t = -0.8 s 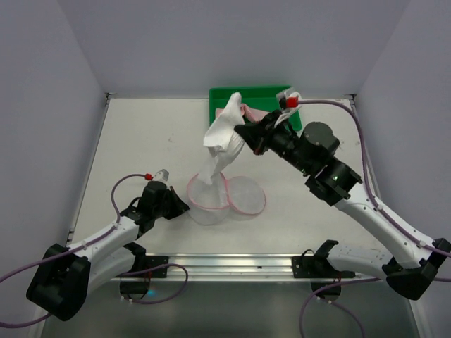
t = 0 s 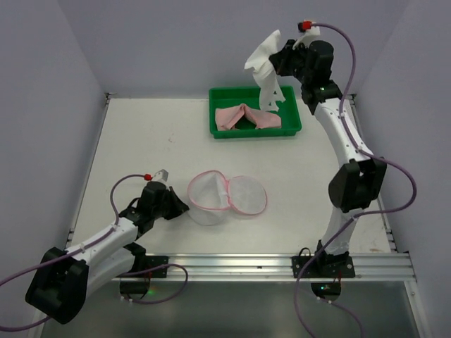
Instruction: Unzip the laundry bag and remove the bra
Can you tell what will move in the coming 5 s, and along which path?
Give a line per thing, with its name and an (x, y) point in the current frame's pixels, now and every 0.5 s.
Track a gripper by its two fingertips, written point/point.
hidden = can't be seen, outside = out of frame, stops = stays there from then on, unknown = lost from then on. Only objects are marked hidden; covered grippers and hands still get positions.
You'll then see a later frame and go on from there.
white bra: (266, 70) (270, 89) (263, 107) (260, 112) stops
white mesh laundry bag with pink trim: (225, 197) (222, 199) (223, 199) (225, 198) (228, 197) (229, 195) (226, 194) (224, 193) (224, 192) (226, 187) (228, 182)
robot's left gripper: (188, 207)/(188, 207) (189, 210)/(189, 210) (190, 209)/(190, 209) (188, 207)/(188, 207) (188, 208)/(188, 208) (188, 204)/(188, 204) (188, 206)/(188, 206) (188, 206)/(188, 206) (188, 206)/(188, 206) (187, 207)/(187, 207) (196, 190)/(196, 190)
robot's right gripper: (271, 57)/(272, 57) (277, 80)/(277, 80) (258, 96)/(261, 96) (251, 99)/(270, 98) (269, 144)/(286, 149) (261, 198)/(276, 205) (256, 195)/(268, 207) (249, 193)/(256, 206) (253, 201)/(253, 202) (257, 191)/(258, 191) (257, 169)/(257, 169)

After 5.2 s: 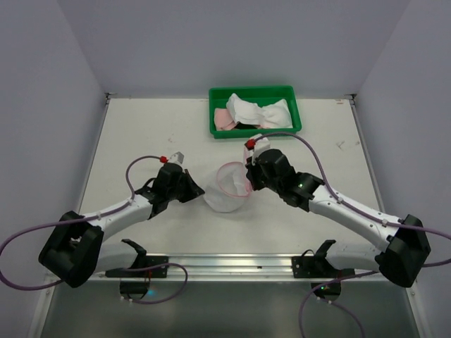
white mesh laundry bag with pink trim: (228, 186) (225, 192) (222, 198) (219, 200) (216, 199) (213, 200) (215, 199) stops
robot's left gripper: (203, 191)/(203, 191) (204, 193)/(204, 193) (204, 197)/(204, 197) (203, 199)/(203, 199) (197, 205)/(197, 205) (194, 207)/(194, 207) (180, 208)/(188, 202) (158, 198)/(176, 186) (151, 189)/(171, 178) (140, 166)/(163, 156) (89, 165)/(115, 156)
robot's right gripper: (247, 175)/(248, 175) (226, 188)/(227, 188) (218, 207)/(218, 207) (213, 216)/(213, 215) (208, 210)/(208, 210) (205, 213)/(206, 212) (208, 216)/(209, 213) (202, 207)/(208, 195) (216, 163)/(235, 149) (326, 128)/(357, 133) (379, 166)/(414, 169)

